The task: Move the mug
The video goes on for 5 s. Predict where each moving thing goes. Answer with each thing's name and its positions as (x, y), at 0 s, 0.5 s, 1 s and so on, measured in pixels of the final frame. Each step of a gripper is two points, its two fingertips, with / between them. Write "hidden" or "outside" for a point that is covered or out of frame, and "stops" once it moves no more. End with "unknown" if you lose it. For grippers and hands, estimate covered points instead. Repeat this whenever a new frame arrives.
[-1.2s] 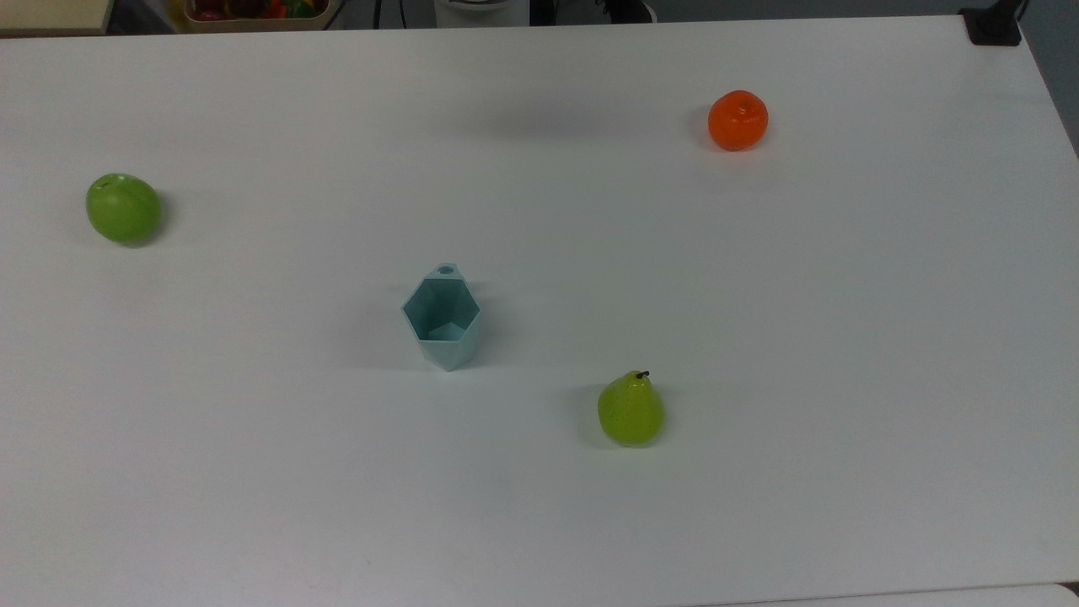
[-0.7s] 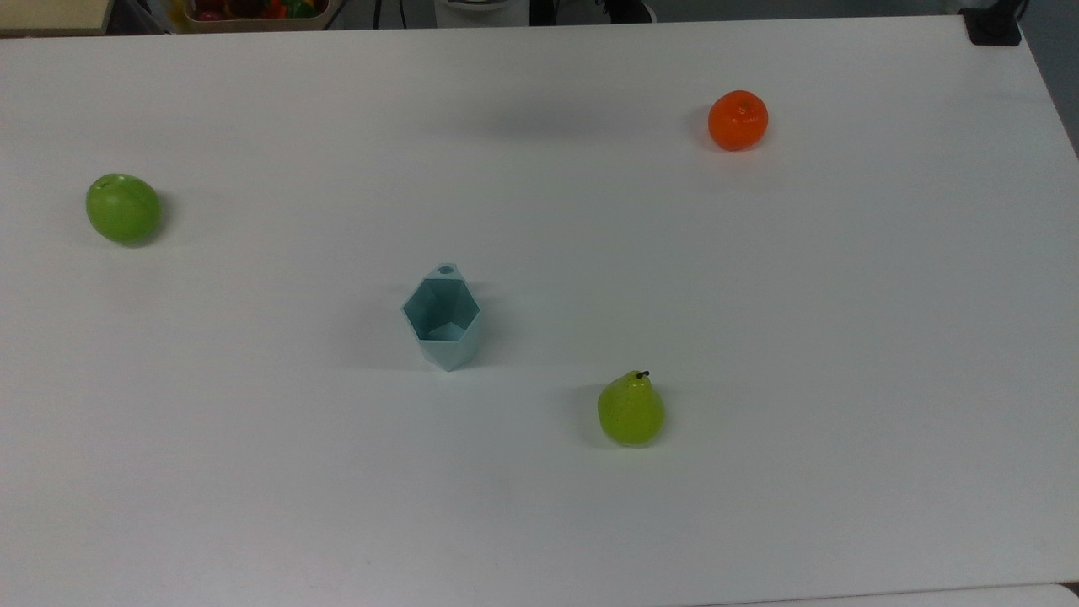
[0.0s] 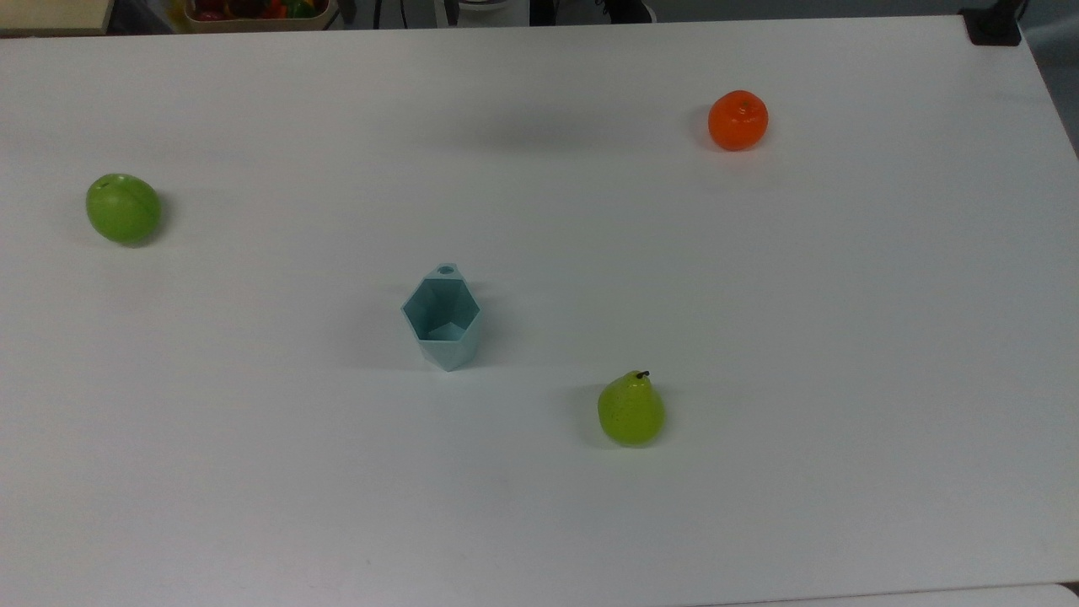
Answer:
light blue hexagonal mug: (443, 319) (443, 319) (443, 319) (443, 319) (443, 319) (443, 319) (443, 319) (442, 323) (442, 330) (429, 323) (415, 277)
gripper: (356, 20)/(450, 21) (357, 77)/(447, 79) (366, 162)/(453, 165) (377, 217)/(459, 220) (400, 260)/(477, 260) (415, 282)/(483, 282) (422, 290)/(471, 290) (430, 291)/(460, 291) (435, 292)/(454, 292) (429, 290)/(448, 291) (417, 258)/(436, 259)

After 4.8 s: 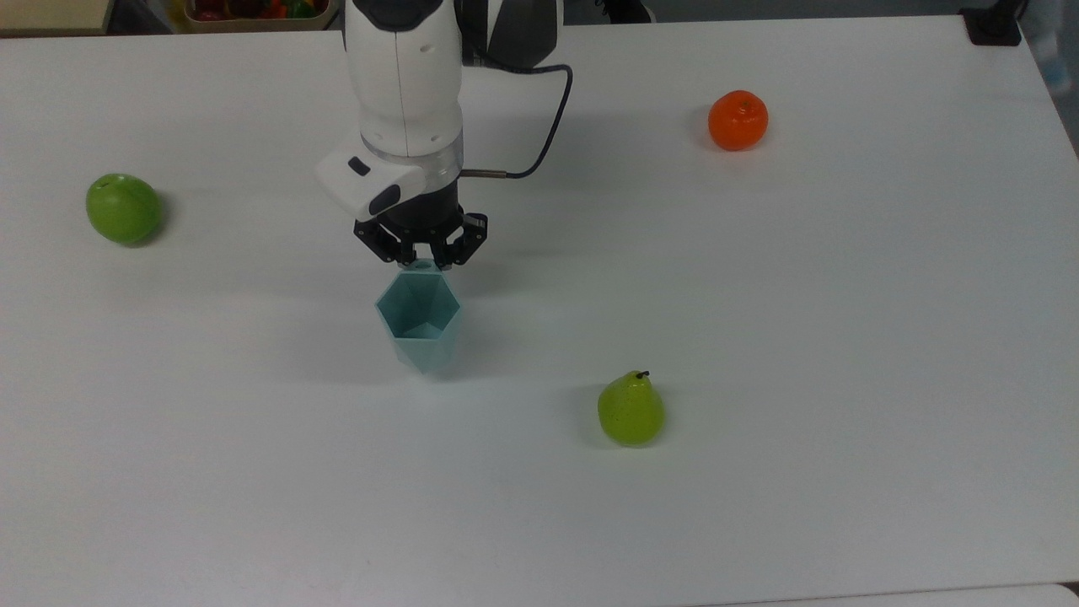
light blue hexagonal mug: (420, 317) (407, 205) (405, 54) (420, 52) (434, 107) (445, 148) (445, 162) stops
gripper: (416, 278)/(435, 278) (411, 169)/(432, 170) (403, 9)/(425, 8) (408, 8)/(427, 5) (423, 73)/(440, 71) (435, 122)/(451, 120) (432, 131)/(453, 129) (412, 127)/(471, 119) (417, 61)/(496, 57) outside (363, 16)/(459, 16)

